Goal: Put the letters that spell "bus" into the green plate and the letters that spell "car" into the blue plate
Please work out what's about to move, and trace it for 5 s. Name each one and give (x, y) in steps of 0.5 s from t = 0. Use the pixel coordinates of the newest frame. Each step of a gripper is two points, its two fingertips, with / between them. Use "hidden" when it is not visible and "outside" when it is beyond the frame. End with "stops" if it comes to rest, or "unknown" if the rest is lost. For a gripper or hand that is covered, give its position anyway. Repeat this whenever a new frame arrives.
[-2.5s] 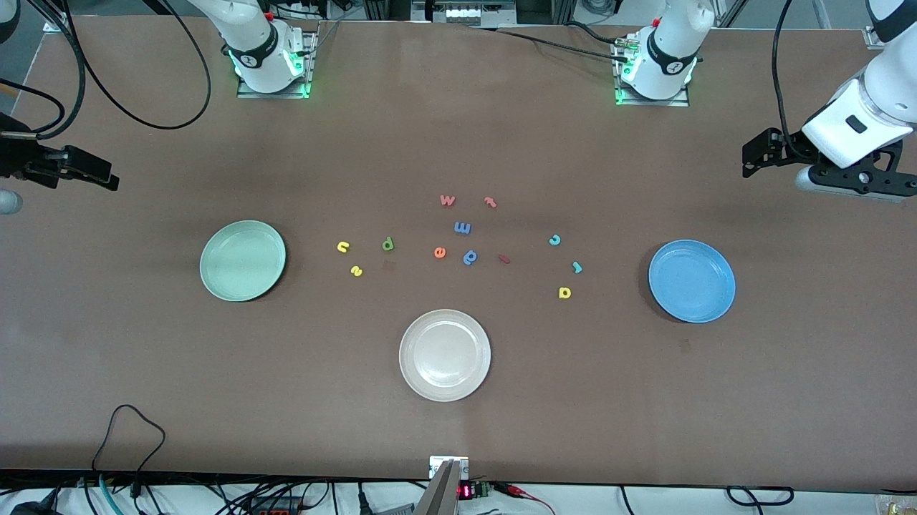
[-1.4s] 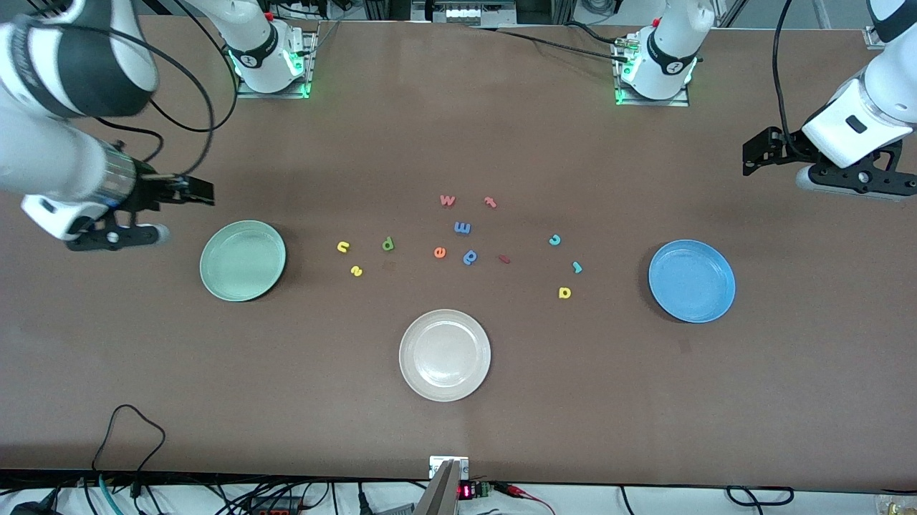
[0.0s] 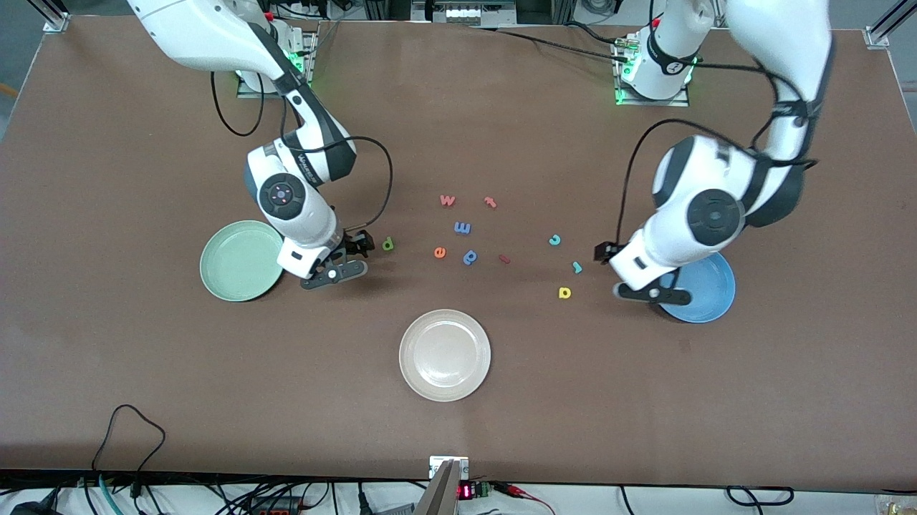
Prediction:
yellow letter a: (565, 293) hidden hidden hidden hidden hidden hidden hidden (689, 279) stops
robot's left gripper: (603, 261)/(646, 266) (564, 297)/(593, 303) (545, 291)/(572, 298) (551, 292)/(569, 297) (570, 290)/(581, 293) (650, 278)/(663, 280) (686, 277)/(698, 278) (679, 271)/(707, 274) (619, 253)/(659, 254) (578, 268)/(614, 257) (571, 272)/(590, 266)
robot's right gripper: (328, 265)/(364, 254) (339, 269)/(363, 259) (344, 279)/(366, 266) (349, 281)/(369, 269) (350, 280)/(370, 269) (349, 281)/(367, 270) (352, 278)/(359, 274) (342, 277)/(350, 273) (265, 273)/(274, 270) (223, 262)/(232, 261) (220, 263)/(243, 259)

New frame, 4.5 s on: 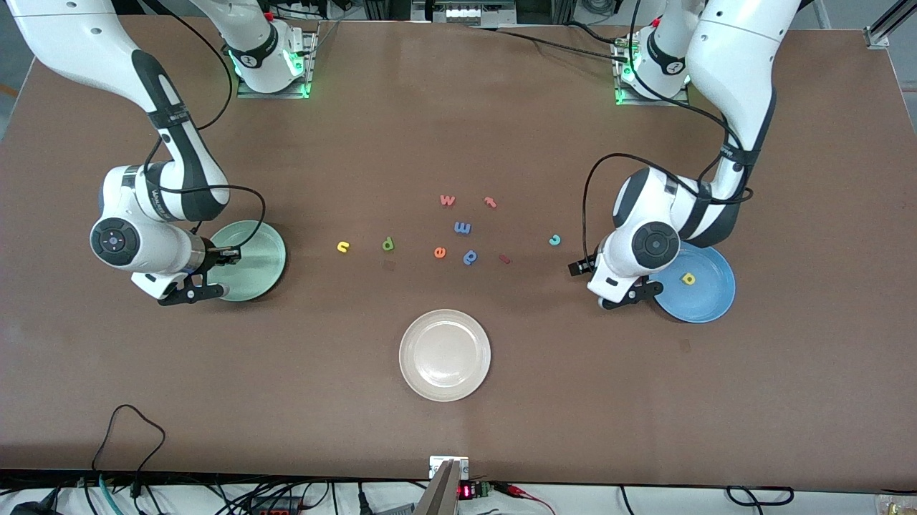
robot's left gripper: (578, 268)/(614, 256) (572, 272)/(590, 266) (571, 272)/(586, 267) (576, 271)/(582, 269) (615, 266)/(622, 264) (688, 272)/(696, 272) (676, 276)/(691, 277) (661, 265)/(702, 270) (622, 252)/(664, 262) (541, 239)/(581, 237) (538, 242)/(571, 240)
robot's right gripper: (223, 262)/(232, 261) (220, 263)/(243, 259) (239, 261)/(271, 256) (306, 240)/(331, 242) (328, 241)/(351, 246) (334, 243)/(356, 247) (333, 242)/(356, 246) (333, 244)/(355, 248) stops

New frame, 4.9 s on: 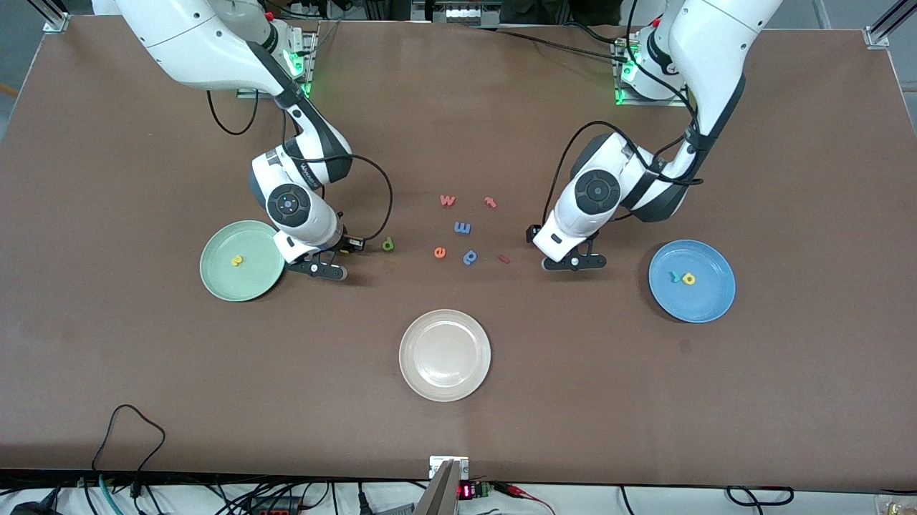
yellow letter u: (342, 249) (329, 253) (292, 255) (255, 257) stops
robot's left gripper: (537, 241)/(573, 239) (540, 239)/(565, 239) (546, 241)/(560, 241) (556, 243)/(566, 243) (605, 250)/(617, 249) (675, 266)/(688, 268) (676, 270)/(707, 275) (688, 254)/(736, 261) (717, 230)/(772, 235) (748, 210)/(804, 214) (746, 189)/(803, 196)
robot's right gripper: (340, 247)/(350, 249) (323, 255)/(333, 257) (239, 258)/(250, 258) (236, 252)/(247, 252) (237, 252)/(255, 251) (258, 252)/(291, 250) (319, 246)/(341, 241) (367, 240)/(388, 233) (376, 248)/(396, 239) (378, 251)/(398, 243) (383, 250)/(393, 246)

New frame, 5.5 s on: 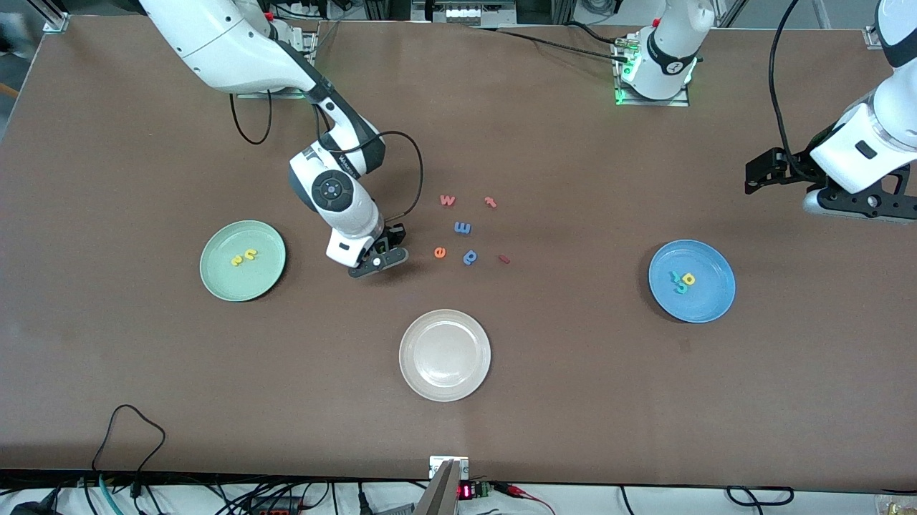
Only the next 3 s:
robot's right gripper: (380, 253)/(390, 250) (313, 262)/(324, 260) (254, 254)/(265, 253) (243, 253)/(257, 251) (191, 262)/(234, 256) (109, 223)/(165, 221) (58, 179)/(122, 180)

